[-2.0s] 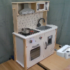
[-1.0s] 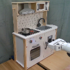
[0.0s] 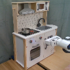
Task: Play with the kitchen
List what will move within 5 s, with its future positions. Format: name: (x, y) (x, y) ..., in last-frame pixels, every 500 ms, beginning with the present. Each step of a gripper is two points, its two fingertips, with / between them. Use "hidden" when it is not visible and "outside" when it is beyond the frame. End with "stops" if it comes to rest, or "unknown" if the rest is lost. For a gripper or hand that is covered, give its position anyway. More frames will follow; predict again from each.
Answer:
gripper: (45, 39)/(50, 37) (44, 38)/(48, 36) (43, 38)/(47, 36) (42, 38)/(46, 36) (41, 38)/(45, 37) (39, 38)/(43, 37) (38, 38)/(42, 37) (40, 38)/(40, 38) stops

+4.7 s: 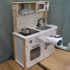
gripper: (40, 38)/(40, 38) (40, 38)/(40, 38) (40, 38)/(40, 38) (40, 38)/(40, 38) (40, 38)/(40, 38) (40, 37)/(41, 39) (39, 36)/(41, 40) (39, 37)/(41, 42) (40, 38)/(42, 42) (41, 38)/(43, 42) (42, 37)/(43, 43)

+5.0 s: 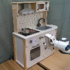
gripper: (42, 37)/(43, 43) (43, 38)/(43, 44) (43, 39)/(43, 45) (44, 41)/(43, 46) (44, 42)/(43, 47) (42, 41)/(42, 47) (41, 42)/(41, 47) (40, 42)/(40, 47) (39, 44)/(39, 44) (39, 43)/(39, 46) (38, 42)/(39, 47)

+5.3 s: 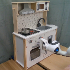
white oven door with window: (35, 53) (35, 54) (36, 54) (37, 55) (37, 55) (38, 55) (38, 56) (38, 56) (39, 56) (38, 56) (38, 55)
gripper: (38, 42)/(38, 47) (38, 45)/(38, 45) (39, 45)/(39, 45) (40, 46)/(40, 46) (41, 46)/(41, 46) (42, 47)/(42, 47) (43, 47)/(43, 47) (43, 48)/(43, 48) (42, 46)/(42, 51) (41, 47)/(41, 52) (41, 45)/(40, 51)

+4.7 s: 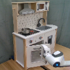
gripper: (40, 47)/(40, 53) (41, 43)/(40, 49) (41, 39)/(40, 45) (41, 37)/(41, 43) (40, 35)/(42, 41) (41, 34)/(43, 39) (41, 32)/(44, 37) (42, 29)/(45, 34) (43, 27)/(47, 32) (44, 26)/(49, 30) (45, 27)/(50, 31)

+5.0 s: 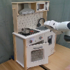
gripper: (45, 27)/(50, 31) (46, 26)/(51, 30) (47, 25)/(53, 28) (48, 25)/(54, 28) (48, 28)/(54, 29) (48, 31)/(54, 31) (49, 34)/(55, 34) (50, 35)/(56, 35) (49, 36)/(55, 36) (48, 37)/(53, 37) (46, 38)/(52, 38)

